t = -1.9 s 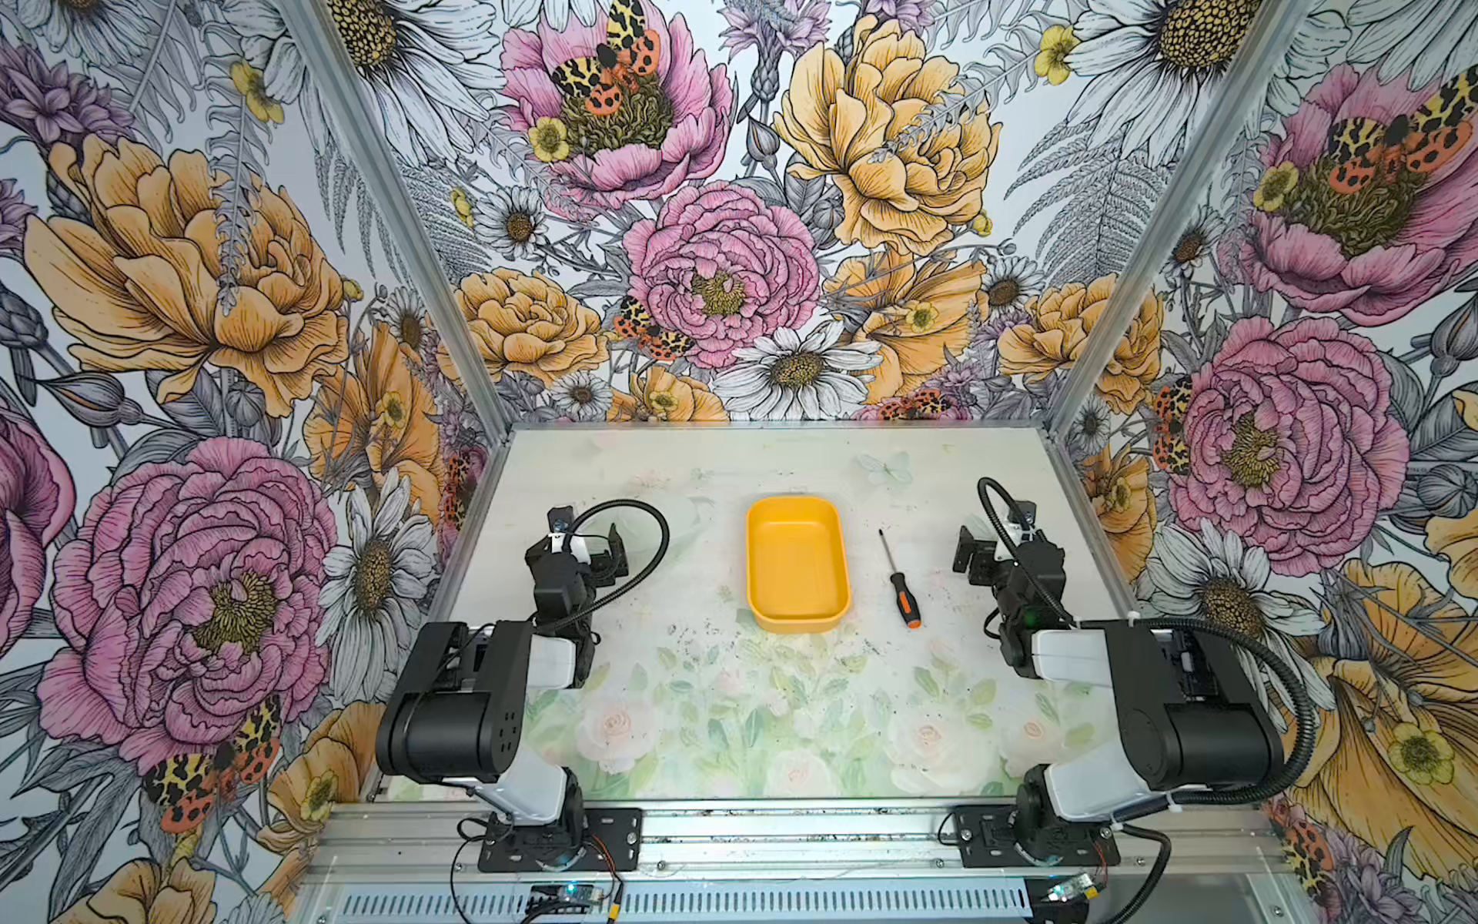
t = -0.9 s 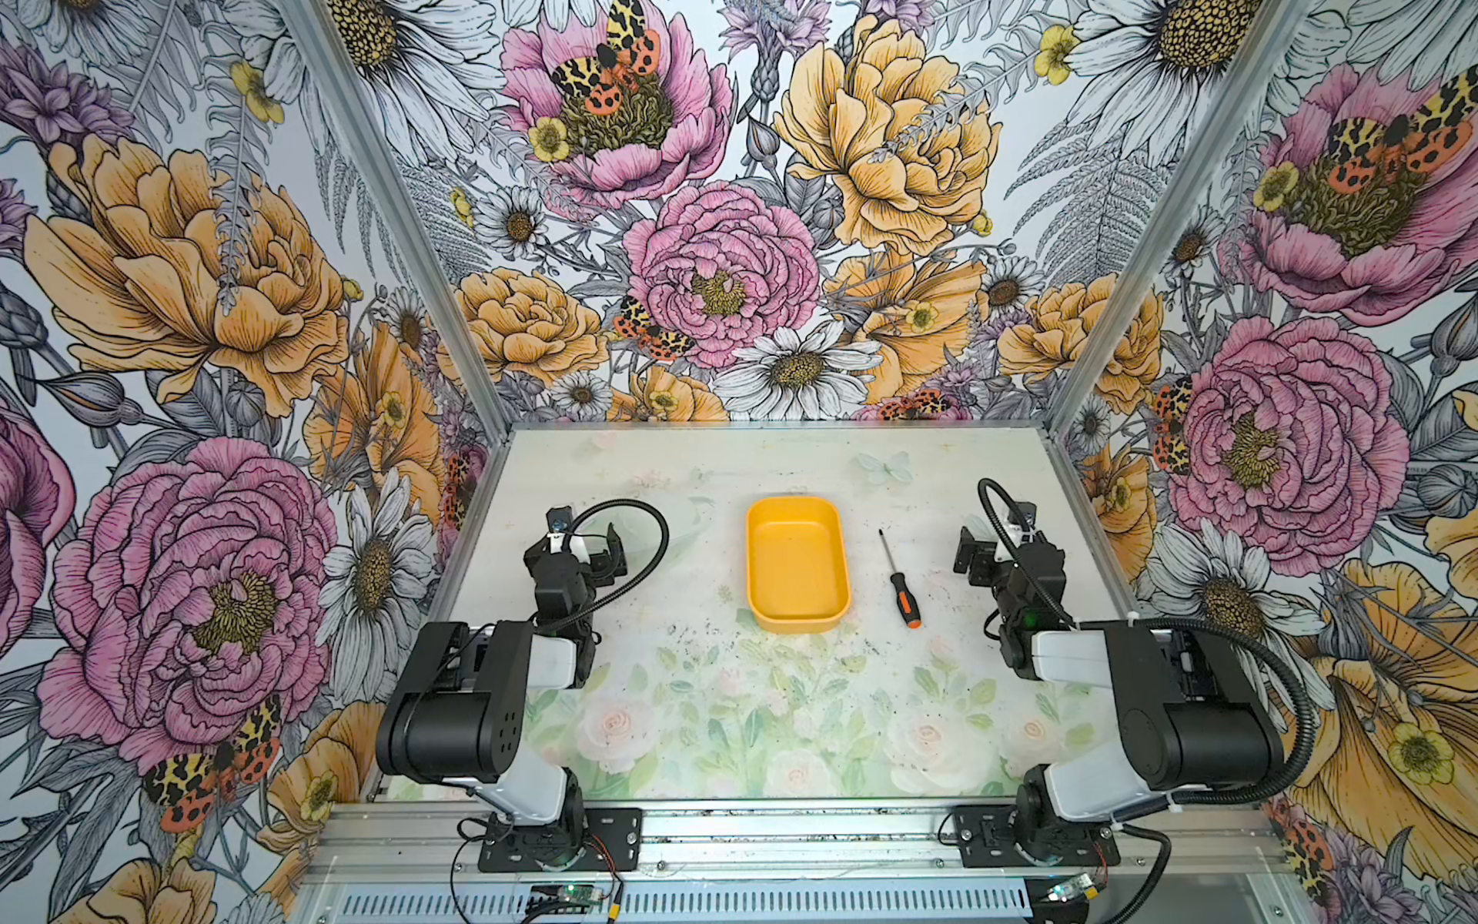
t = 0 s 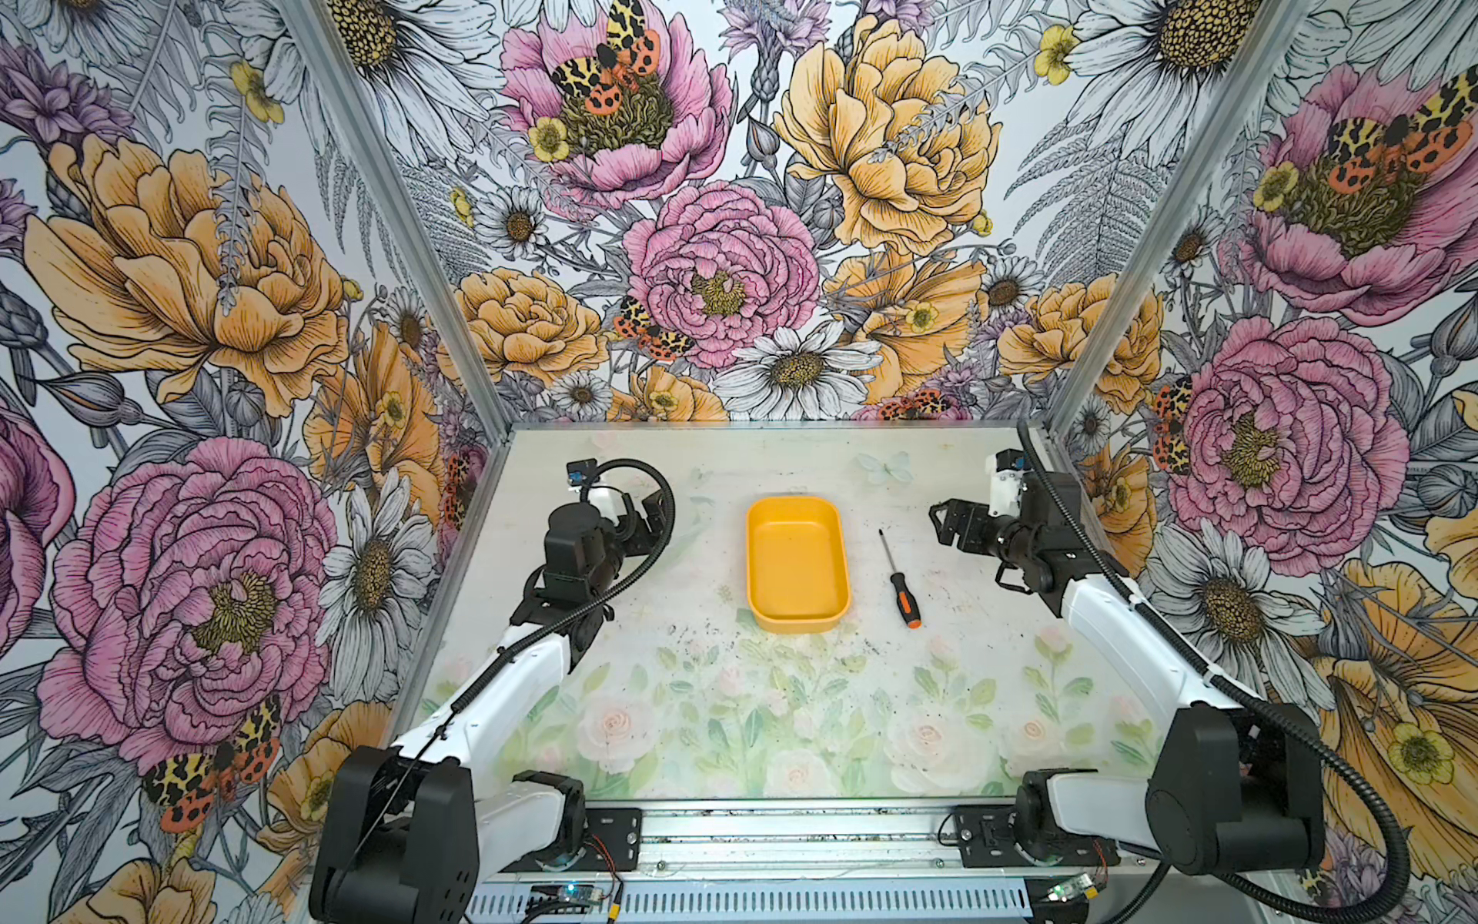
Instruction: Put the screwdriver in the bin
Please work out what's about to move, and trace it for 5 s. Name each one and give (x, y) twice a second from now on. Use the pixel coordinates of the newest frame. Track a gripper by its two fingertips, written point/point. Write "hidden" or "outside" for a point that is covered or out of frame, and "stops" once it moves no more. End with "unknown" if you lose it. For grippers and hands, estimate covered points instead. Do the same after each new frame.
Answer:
black and orange screwdriver: (901, 582) (901, 582) (901, 582) (901, 582) (901, 582) (895, 576) (859, 552) (815, 523) (795, 543) (792, 557) (791, 566)
left gripper: (617, 492)/(663, 490) (651, 517)/(690, 513) (660, 524)/(697, 521) stops
right gripper: (931, 511)/(965, 501) (898, 574)/(927, 563) (890, 598)/(919, 590) (896, 601)/(916, 596) (898, 601)/(915, 596) (891, 593)/(909, 588) (852, 572)/(871, 568) (806, 548)/(825, 545) (787, 569)/(804, 566) (783, 584)/(801, 582) (782, 592)/(800, 591)

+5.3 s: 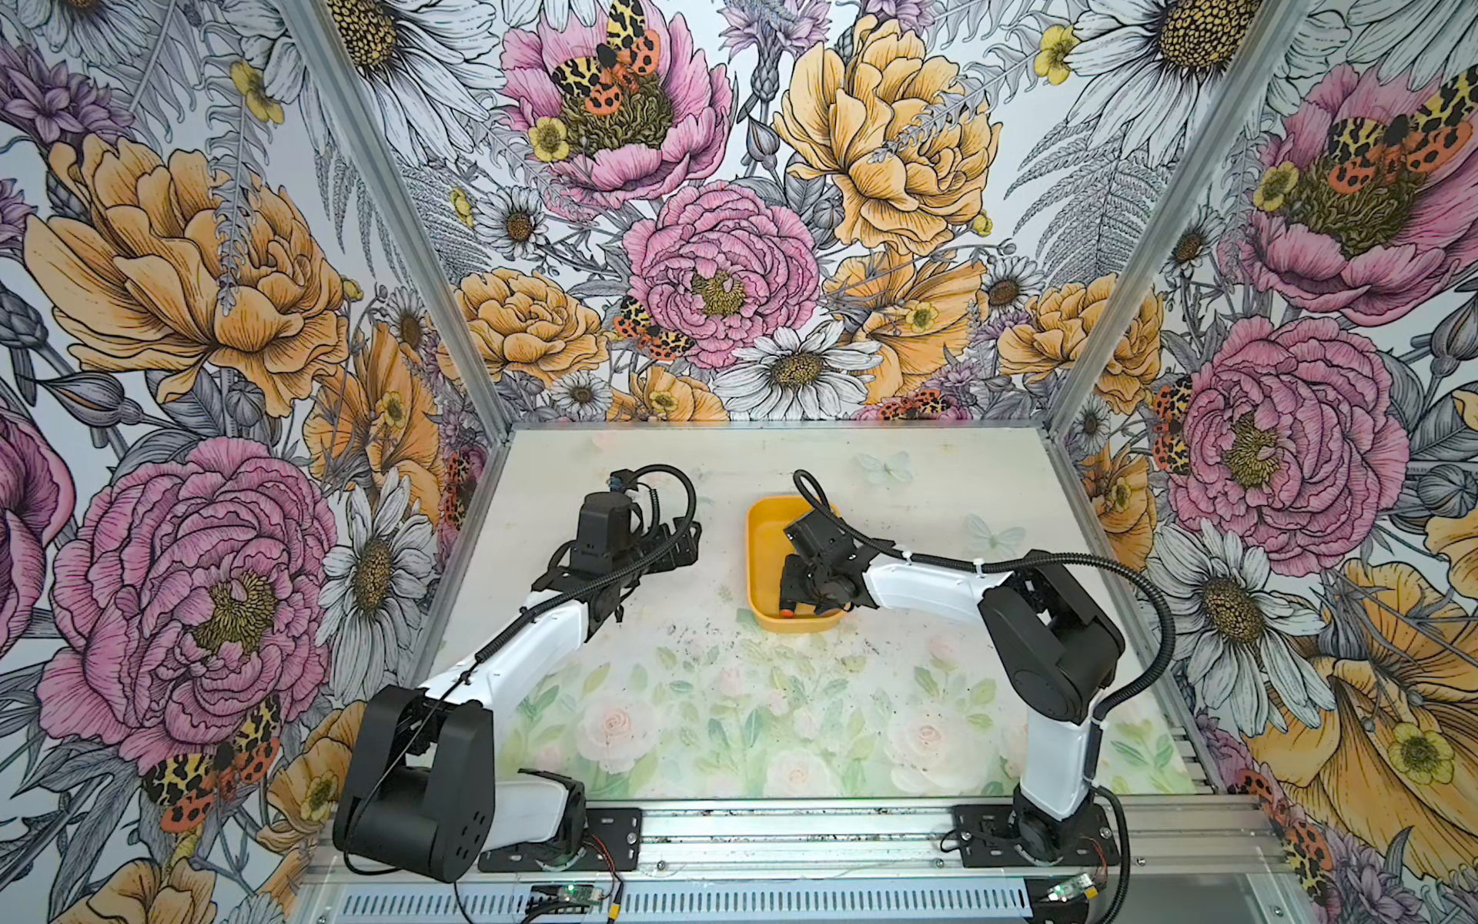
left gripper: (663, 524)/(700, 522) (663, 524)/(700, 522) (656, 524)/(694, 521) (623, 523)/(667, 519) (563, 523)/(619, 520) (546, 532)/(605, 529) (559, 538)/(614, 533) stops
right gripper: (781, 596)/(799, 596) (778, 594)/(804, 594) (832, 553)/(858, 547) (896, 527)/(930, 521) (962, 531)/(1010, 529) (994, 541)/(1047, 541) (997, 541)/(1050, 543) (984, 537)/(1037, 540) (972, 529)/(1025, 531) stops

